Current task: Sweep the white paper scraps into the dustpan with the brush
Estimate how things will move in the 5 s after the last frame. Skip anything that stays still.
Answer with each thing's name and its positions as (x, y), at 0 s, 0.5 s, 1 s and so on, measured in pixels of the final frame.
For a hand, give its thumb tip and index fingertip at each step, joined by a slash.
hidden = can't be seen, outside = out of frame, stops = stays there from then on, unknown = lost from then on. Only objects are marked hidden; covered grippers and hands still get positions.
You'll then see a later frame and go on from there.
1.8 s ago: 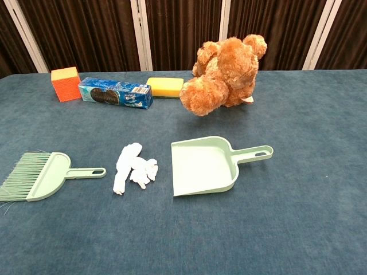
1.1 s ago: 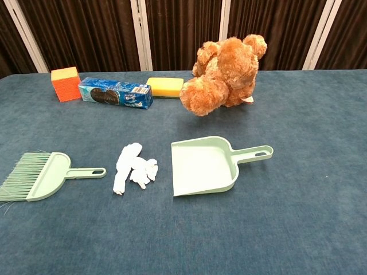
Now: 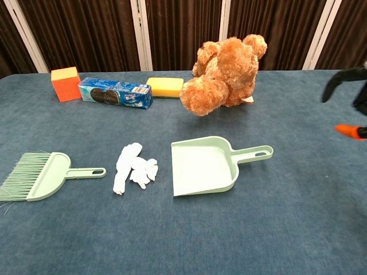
light green dustpan: (209, 164) (209, 164) (209, 164) (209, 164) (208, 165) (207, 164) (208, 162) (212, 159) (214, 158) (214, 159) (214, 161)
left robot hand: outside outside outside outside outside outside outside (22, 145)/(29, 121) (40, 160)/(49, 138) (62, 173)/(70, 154) (72, 179)/(77, 163)
right robot hand: (337, 128)/(324, 101) (272, 150)/(263, 127) (264, 156)/(256, 134) (259, 162)/(252, 141) (259, 160)/(253, 146) (256, 155)/(252, 144) (257, 150)/(253, 139) (262, 146)/(257, 135) (263, 146)/(259, 135) (263, 148)/(259, 138) (263, 151)/(259, 140)

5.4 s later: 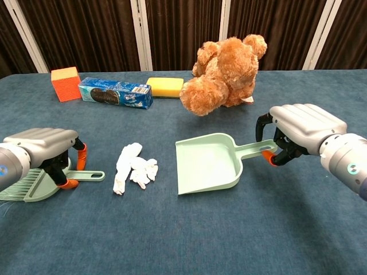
light green hand brush: (42, 178) (57, 168) (93, 153) (124, 152) (156, 149) (179, 129) (147, 114) (162, 127) (198, 129) (212, 118) (191, 115)
light green dustpan: (214, 162) (216, 162) (217, 161) (217, 161) (218, 161) (222, 159) (224, 159) (227, 160) (231, 160) stops
long twisted white paper scrap: (125, 167) (125, 167) (125, 167) (130, 168) (143, 167) (176, 162) (175, 162) (178, 162) (192, 161) (205, 161) (202, 164)
crumpled white paper wad: (144, 171) (144, 171) (144, 171) (146, 172) (157, 170) (194, 162) (196, 162) (199, 162) (213, 158) (231, 154) (230, 155)
left robot hand: (77, 183)/(80, 170) (88, 172)/(91, 159) (115, 148)/(116, 132) (147, 144)/(146, 129) (179, 137)/(177, 123) (194, 117)/(190, 101) (158, 103)/(156, 85) (174, 116)/(171, 98) (213, 120)/(209, 102) (227, 110)/(223, 92) (203, 107)/(200, 88)
right robot hand: (263, 152)/(259, 142) (265, 151)/(261, 141) (267, 149)/(261, 139) (266, 148)/(261, 138) (267, 147)/(262, 137) (271, 146)/(267, 136) (274, 148)/(270, 137) (277, 150)/(272, 139) (280, 150)/(275, 140) (282, 150)/(277, 140) (283, 151)/(278, 141)

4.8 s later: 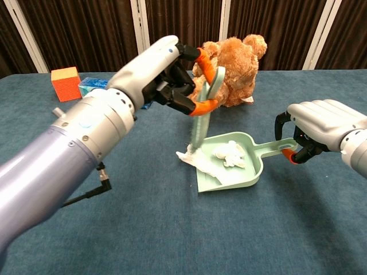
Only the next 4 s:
light green hand brush: (204, 111) (173, 121) (198, 130) (211, 108) (192, 87) (145, 80) (106, 120) (115, 161) (117, 165)
light green dustpan: (233, 160) (232, 162) (232, 163) (240, 162) (244, 162) stops
long twisted white paper scrap: (202, 163) (202, 164) (216, 163) (226, 163) stops
crumpled white paper wad: (231, 154) (229, 155) (231, 156) (241, 155) (245, 156) stops
left robot hand: (216, 103)/(213, 84) (184, 113)/(182, 95) (212, 122)/(209, 103) (225, 100)/(221, 82) (203, 77)/(199, 57) (153, 74)/(152, 52) (95, 114)/(109, 85) (76, 147)/(103, 108) outside
right robot hand: (283, 150)/(279, 140) (282, 153)/(277, 143) (282, 154)/(278, 144) (291, 153)/(286, 143) (300, 153)/(289, 130) (326, 145)/(305, 102) (352, 133)/(331, 90) outside outside

